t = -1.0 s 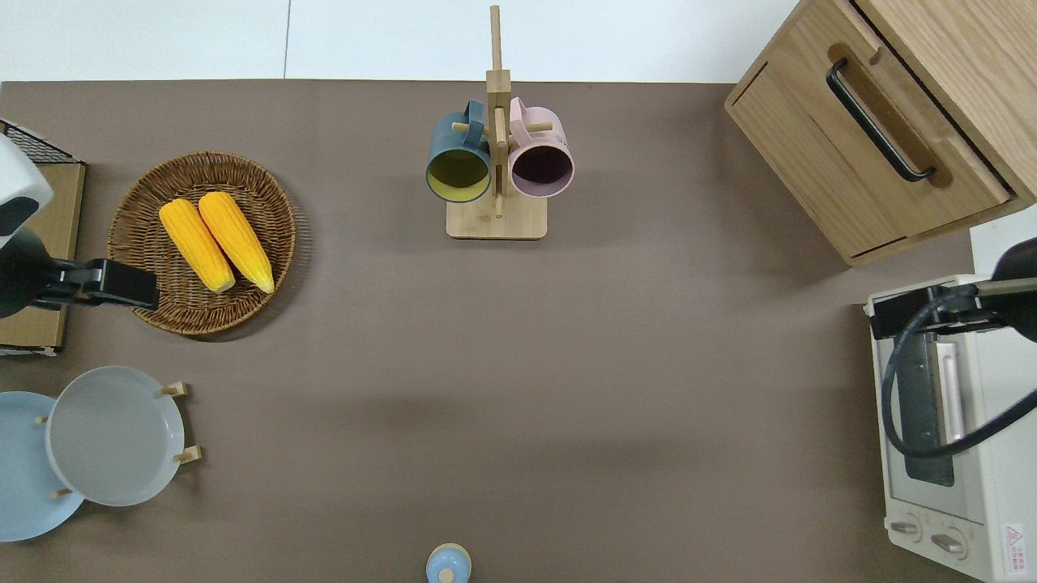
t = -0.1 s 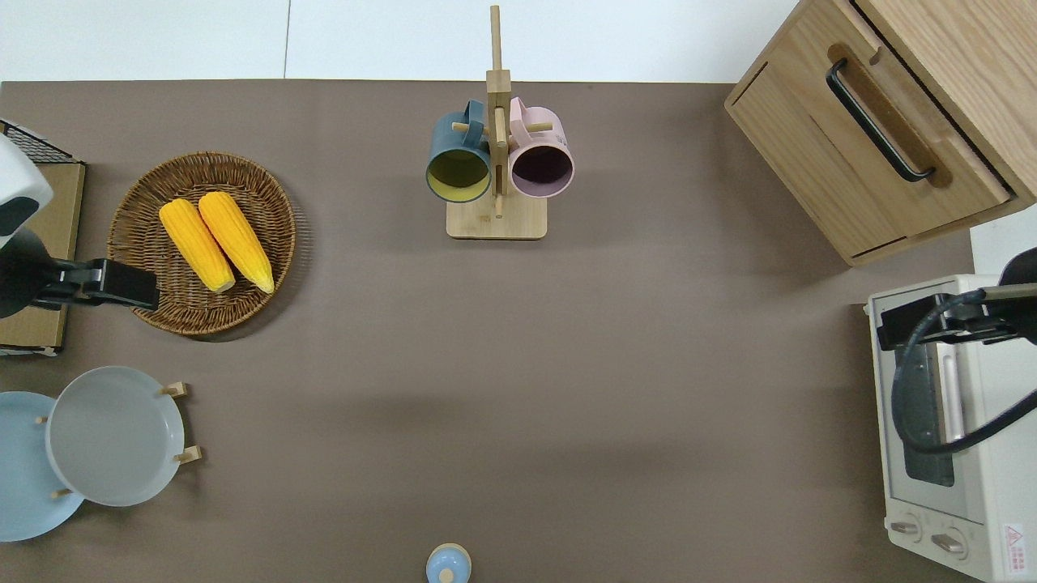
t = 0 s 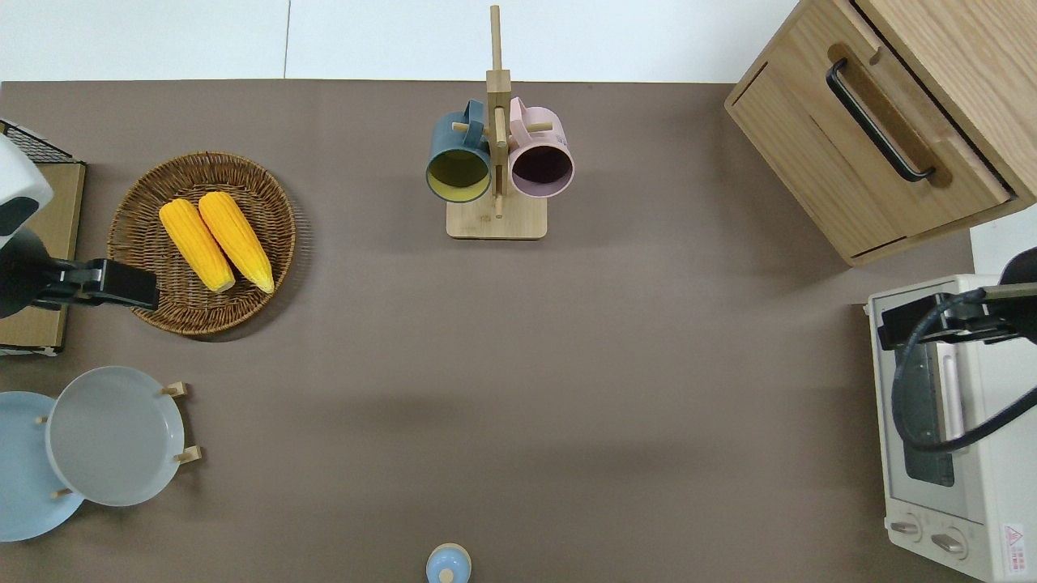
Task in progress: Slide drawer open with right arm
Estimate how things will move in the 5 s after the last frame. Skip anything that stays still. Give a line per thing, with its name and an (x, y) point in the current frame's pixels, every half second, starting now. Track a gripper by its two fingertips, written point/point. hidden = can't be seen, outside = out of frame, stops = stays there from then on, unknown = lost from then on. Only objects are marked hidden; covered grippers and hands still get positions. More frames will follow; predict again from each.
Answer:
wooden drawer with black handle: (988, 45) (988, 45) (988, 45) (988, 45) (988, 45) (988, 45) (988, 45) (988, 45) (988, 45) (984, 47) (946, 71)
right gripper: (881, 321)/(880, 338) (898, 309)/(894, 325) (885, 272)/(881, 288) (971, 182)/(965, 196) (950, 151)/(946, 163) (915, 144)/(911, 155) (907, 133)/(901, 143) (907, 118)/(899, 129) (889, 126)/(885, 134) (883, 129)/(880, 136) (843, 154)/(839, 160)

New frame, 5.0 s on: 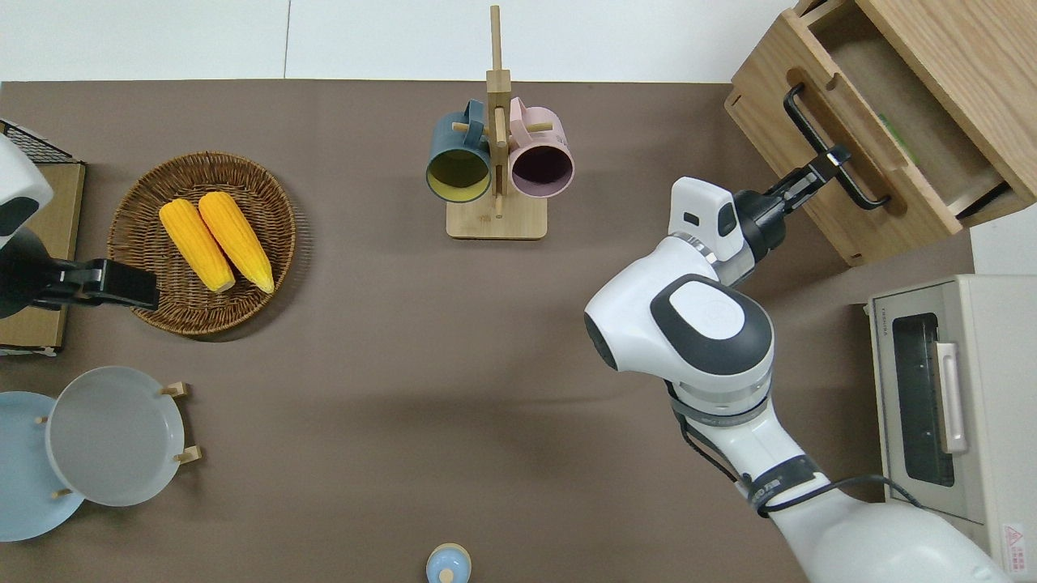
wooden drawer with black handle: (946, 71) (904, 99) (847, 137) (824, 154) stops
right gripper: (843, 154)/(839, 160) (798, 183)/(797, 189) (740, 223)/(739, 229) (717, 240)/(715, 247) (707, 242)/(704, 249) (689, 240)/(686, 248) (661, 244)/(658, 253) (661, 266)/(659, 277) (702, 278)/(699, 293) (721, 264)/(719, 280) (736, 254)/(734, 270)

